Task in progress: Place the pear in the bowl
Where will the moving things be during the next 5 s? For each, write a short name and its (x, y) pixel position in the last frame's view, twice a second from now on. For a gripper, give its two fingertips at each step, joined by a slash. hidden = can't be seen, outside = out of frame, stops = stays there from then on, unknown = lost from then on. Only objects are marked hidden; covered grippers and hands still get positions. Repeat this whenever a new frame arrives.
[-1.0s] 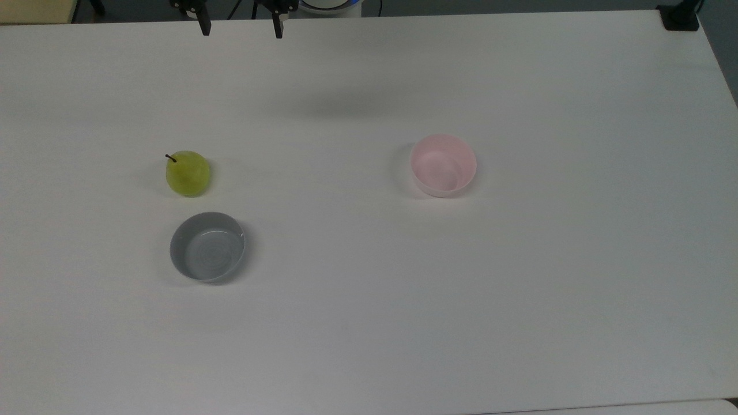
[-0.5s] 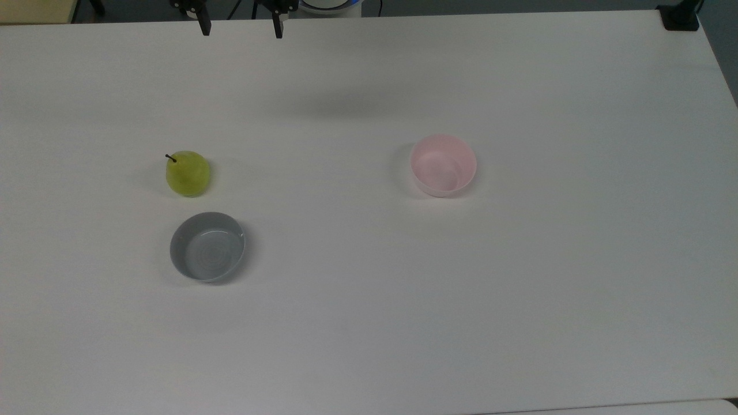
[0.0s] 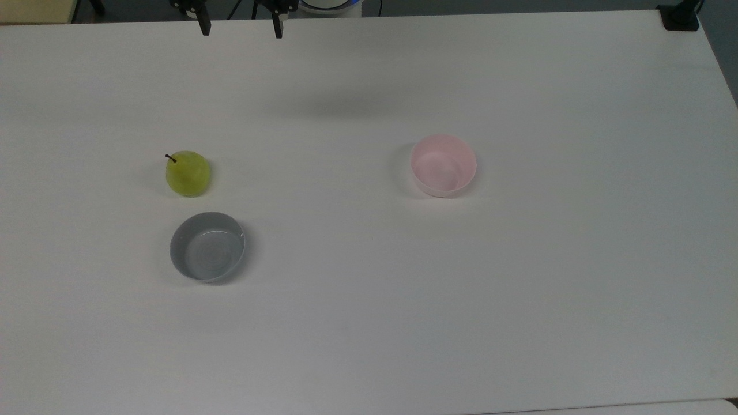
green pear: (188, 174) (188, 174) (188, 174) (188, 174) (188, 174) (188, 174) (188, 174) (189, 174) (189, 174) (196, 163) (206, 115)
black two-finger gripper: (206, 35)/(279, 37) (181, 35)/(255, 29) (143, 30)/(217, 22) (130, 65)/(198, 54) (132, 110)/(195, 101) (138, 145)/(197, 136) (150, 166)/(208, 161) (164, 177)/(208, 174) (166, 179)/(208, 176) (173, 169)/(214, 165) (183, 122)/(227, 116)

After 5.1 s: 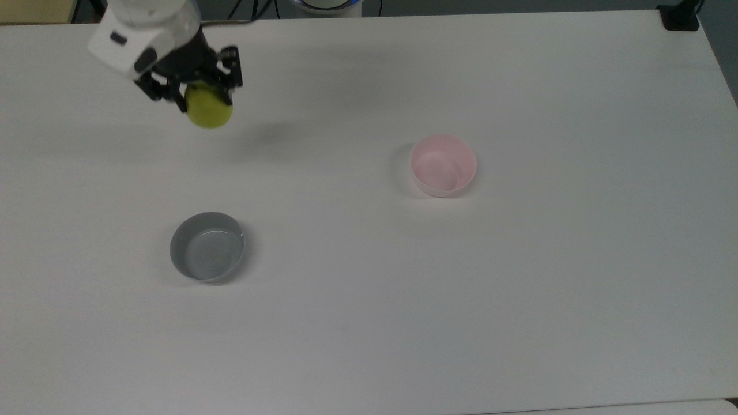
green pear: (208, 104) (236, 50) (279, 46) (354, 71) (418, 117) (441, 146) (441, 158) stops
black two-finger gripper: (184, 111)/(229, 104) (211, 56)/(259, 48) (254, 52)/(304, 45) (331, 76)/(378, 69) (397, 122)/(439, 116) (421, 152)/(460, 146) (423, 164)/(460, 159) (417, 161)/(469, 158) (385, 135)/(444, 138) (308, 73)/(375, 82) (240, 53)/(311, 59)

